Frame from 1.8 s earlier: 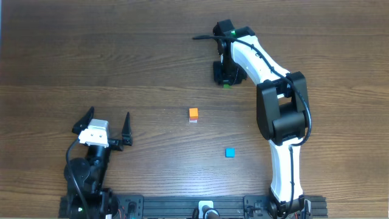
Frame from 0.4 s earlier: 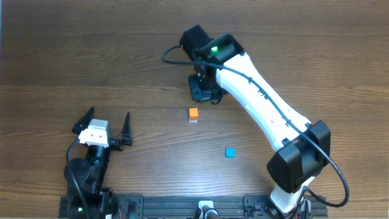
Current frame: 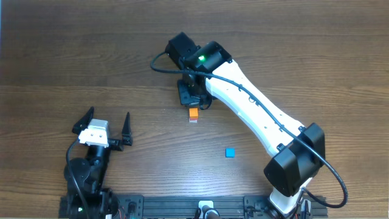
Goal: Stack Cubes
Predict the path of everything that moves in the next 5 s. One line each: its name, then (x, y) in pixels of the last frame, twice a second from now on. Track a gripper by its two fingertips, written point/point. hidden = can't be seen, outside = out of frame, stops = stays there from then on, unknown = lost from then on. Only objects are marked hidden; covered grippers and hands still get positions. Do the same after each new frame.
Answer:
robot's right gripper: (194, 101)/(197, 100) (193, 106)/(196, 106) (192, 109)/(195, 108) (190, 110)/(194, 110) (191, 110)/(194, 110) (191, 110)/(195, 109) (191, 110)/(195, 110) (187, 110)/(199, 110) (179, 111)/(207, 109) (176, 123)/(206, 117) (205, 151)/(234, 148)

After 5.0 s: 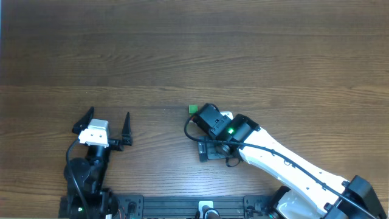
robot's right gripper: (205, 151)/(234, 148) (217, 150)/(245, 151) (217, 151)/(242, 151) (223, 151)/(235, 151) (226, 151)/(231, 151) (226, 152)/(231, 152) (218, 132)/(222, 132) (201, 103)/(206, 102) (194, 101)/(199, 101) (190, 101)/(195, 101) (191, 103)/(195, 103)

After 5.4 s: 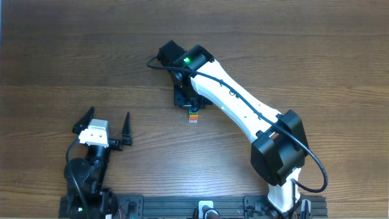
robot's right gripper: (191, 105)/(196, 105) (190, 106)/(195, 106) (190, 107)/(194, 107) (181, 109)/(205, 108) (177, 108)/(206, 106) (179, 109)/(208, 106) (179, 103)/(209, 98) (224, 90)/(261, 84) (270, 103)/(305, 106) (268, 109)/(302, 110) (268, 109)/(301, 110)

